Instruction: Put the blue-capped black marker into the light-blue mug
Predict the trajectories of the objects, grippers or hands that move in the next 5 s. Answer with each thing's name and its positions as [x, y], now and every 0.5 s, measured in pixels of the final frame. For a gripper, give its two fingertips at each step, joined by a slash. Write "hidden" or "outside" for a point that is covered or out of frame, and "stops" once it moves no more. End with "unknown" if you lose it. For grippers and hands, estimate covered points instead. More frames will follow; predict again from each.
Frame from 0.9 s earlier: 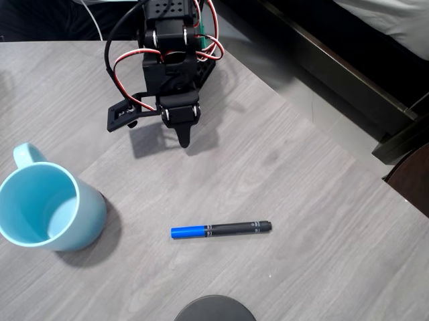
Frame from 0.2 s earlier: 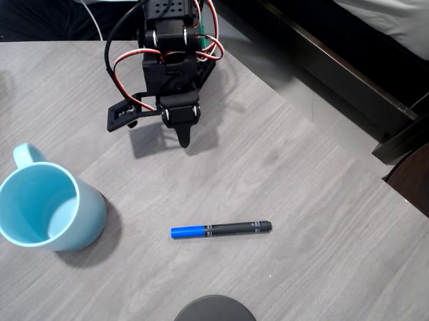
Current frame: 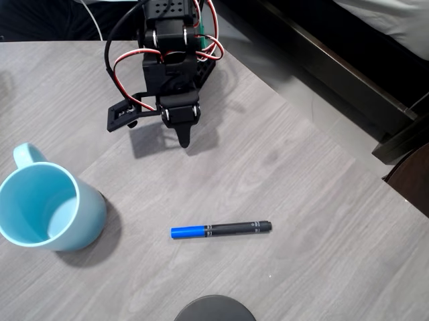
blue-capped black marker: [221, 229] [221, 229] [221, 229] [221, 229] [221, 229] [221, 229] [221, 229] [220, 225] [221, 225] [191, 230] [120, 224]
gripper: [184, 146]/[184, 146] [184, 146]/[184, 146] [186, 145]/[186, 145] [192, 160]/[192, 160] [218, 178]/[218, 178] [243, 228]/[243, 228] [234, 216]/[234, 235] [226, 215]/[225, 234] [226, 221]/[226, 228] [213, 233]/[211, 241] [120, 215]/[112, 221]

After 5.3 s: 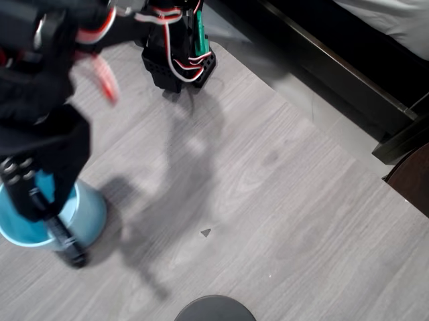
blue-capped black marker: [47, 210] [44, 254] [51, 261] [37, 240] [32, 206] [32, 208] [32, 211] stops
gripper: [50, 214]/[38, 218] [53, 258]/[42, 261] [60, 266]/[49, 269] [44, 258]/[27, 262] [50, 251]/outside [169, 189]/[169, 189] [176, 157]/[176, 157] [168, 151]/[168, 151] [176, 153]/[176, 153] [180, 151]/[180, 151] [180, 145]/[180, 145]

